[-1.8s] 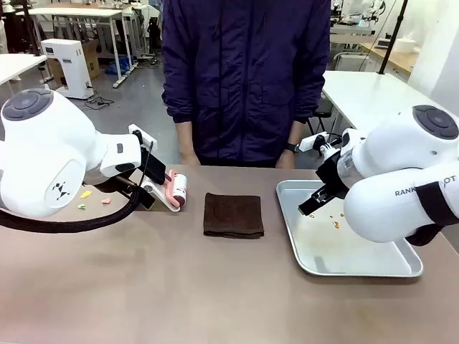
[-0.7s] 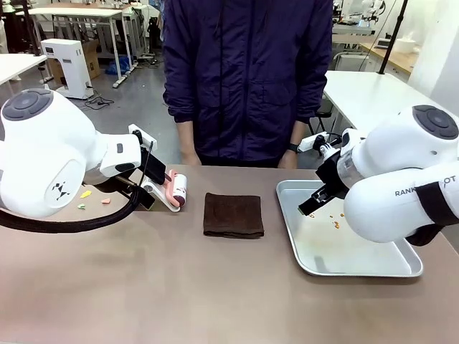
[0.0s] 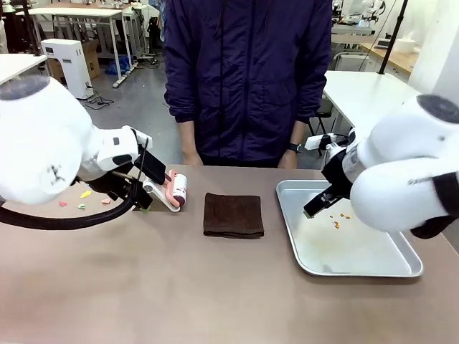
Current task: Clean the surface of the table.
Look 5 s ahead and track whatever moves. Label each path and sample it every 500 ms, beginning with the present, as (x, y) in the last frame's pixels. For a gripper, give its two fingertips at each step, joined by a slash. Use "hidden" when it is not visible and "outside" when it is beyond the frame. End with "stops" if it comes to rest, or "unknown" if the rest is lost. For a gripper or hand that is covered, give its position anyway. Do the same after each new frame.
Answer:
robot's left gripper: (147, 211)/(120, 198) (140, 176)/(110, 179) (43, 147)/(28, 168) outside outside outside (76, 129)/(61, 151) (129, 137)/(109, 156) (147, 150)/(126, 168) (149, 153)/(128, 171) (150, 154)/(129, 171)
robot's right gripper: (331, 200)/(306, 213) (361, 193)/(337, 188) (433, 176)/(429, 148) outside outside outside/(456, 170) (364, 178)/(343, 163) (292, 188)/(265, 177) (260, 209)/(233, 194) (259, 205)/(233, 189) (278, 204)/(249, 192)

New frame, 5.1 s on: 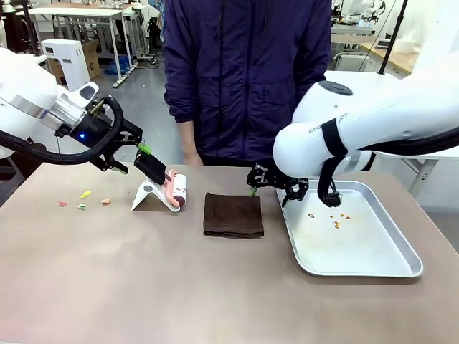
pink lint roller with black handle: (164, 178) (164, 178) (164, 178) (164, 178) (165, 178) (166, 178) (166, 178) (163, 168) (126, 154) (59, 139) (13, 144)
brown cloth: (233, 216) (233, 216) (233, 216) (233, 216) (232, 216) (231, 216) (231, 216) (229, 213) (252, 201) (311, 198) (383, 190)
robot's left gripper: (151, 154)/(130, 172) (152, 156)/(132, 174) (155, 155)/(135, 173) (158, 155)/(138, 173) (154, 166)/(151, 169) (156, 163)/(149, 169) (155, 164)/(151, 168) (154, 155)/(149, 160) (116, 143)/(113, 149) (25, 128)/(28, 137) outside
robot's right gripper: (281, 205)/(252, 194) (264, 205)/(234, 199) (268, 213)/(239, 211) (268, 214)/(238, 211) (252, 217)/(249, 216) (250, 216)/(244, 215) (248, 216)/(245, 216) (243, 207)/(241, 206) (254, 180)/(253, 178) (314, 182)/(313, 179) (396, 168)/(396, 165)

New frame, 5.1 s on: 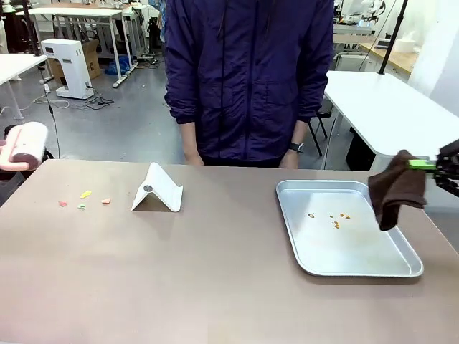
pink lint roller with black handle: (6, 146) (1, 158) stops
brown cloth: (397, 188) (432, 199) (431, 200) (430, 199) (428, 199) (422, 199) (416, 199) (407, 197) (379, 205) (366, 207) (353, 212)
robot's right gripper: (409, 168)/(410, 165) (447, 179)/(448, 176) (445, 180)/(446, 177) (445, 180)/(446, 177) (445, 180)/(446, 177) (445, 180)/(446, 177) (445, 180)/(446, 177) (417, 179)/(417, 176) (387, 190)/(386, 188) (371, 190)/(369, 189) (347, 199)/(345, 198)

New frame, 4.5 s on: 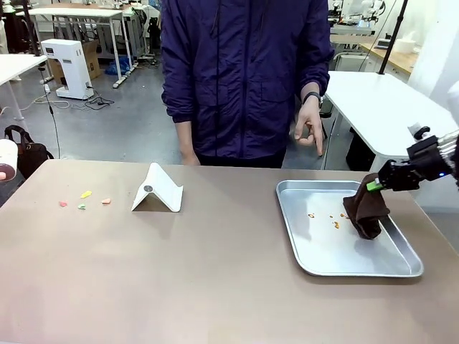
brown cloth: (366, 207) (353, 212) (340, 216) (333, 218) (335, 218) (336, 218) (347, 213) (342, 189) (377, 184) (410, 187) (419, 190)
robot's right gripper: (371, 190)/(369, 189) (347, 199)/(345, 198) (328, 208)/(326, 207) (309, 216)/(308, 215) (309, 224)/(307, 223) (325, 214)/(323, 213) (341, 202)/(340, 201) (349, 170)/(349, 167) (386, 159)/(387, 156) (430, 165)/(432, 162) (431, 168)/(433, 165)

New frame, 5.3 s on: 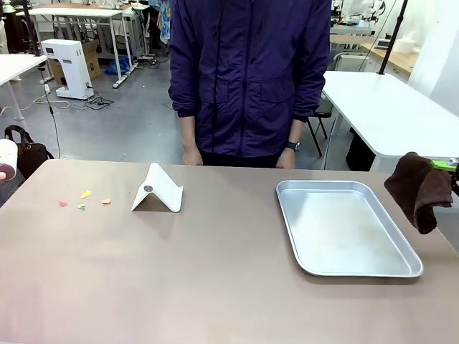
pink lint roller with black handle: (2, 159) (2, 160) (2, 160) (4, 164) (13, 181) (21, 198) (27, 204) (38, 202) (62, 196) (80, 188) (67, 168)
robot's left gripper: outside outside outside outside outside outside (1, 196)/outside (14, 196)/(11, 202) (42, 190)/(38, 196) (71, 183)/(68, 189) (82, 179)/(79, 185)

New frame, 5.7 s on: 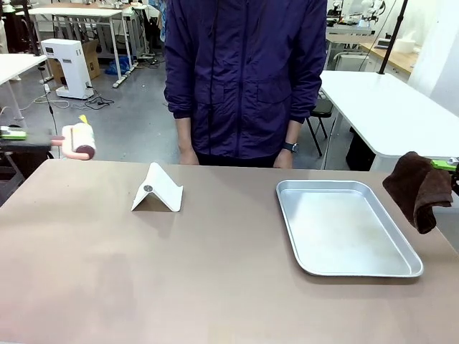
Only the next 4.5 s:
pink lint roller with black handle: (47, 141) (4, 166) (2, 176) (2, 176) (2, 176) (3, 175) (37, 141) (136, 131) (158, 159) (170, 173)
brown cloth: (418, 190) (418, 190) (418, 190) (418, 190) (418, 190) (417, 189) (360, 173) (274, 173) (251, 197) (243, 209)
yellow paper scrap: (83, 120) (16, 134) (11, 143) (11, 143) (11, 143) (12, 142) (82, 113) (179, 118) (193, 151) (201, 167)
green paper scrap: (93, 136) (22, 158) (14, 167) (14, 167) (14, 166) (16, 166) (85, 138) (178, 142) hidden hidden
robot's left gripper: (25, 138)/(27, 146) outside outside outside outside outside (2, 130)/(6, 140) (115, 114)/(112, 122) (149, 144)/(144, 149) (163, 161)/(157, 165)
robot's right gripper: (431, 168)/(433, 165) (431, 168)/(433, 165) (431, 168)/(433, 165) (431, 168)/(433, 165) (431, 168)/(433, 165) (428, 167)/(430, 164) (365, 149)/(366, 146) (276, 153)/(276, 151) (241, 185)/(240, 182) (248, 193)/(247, 191)

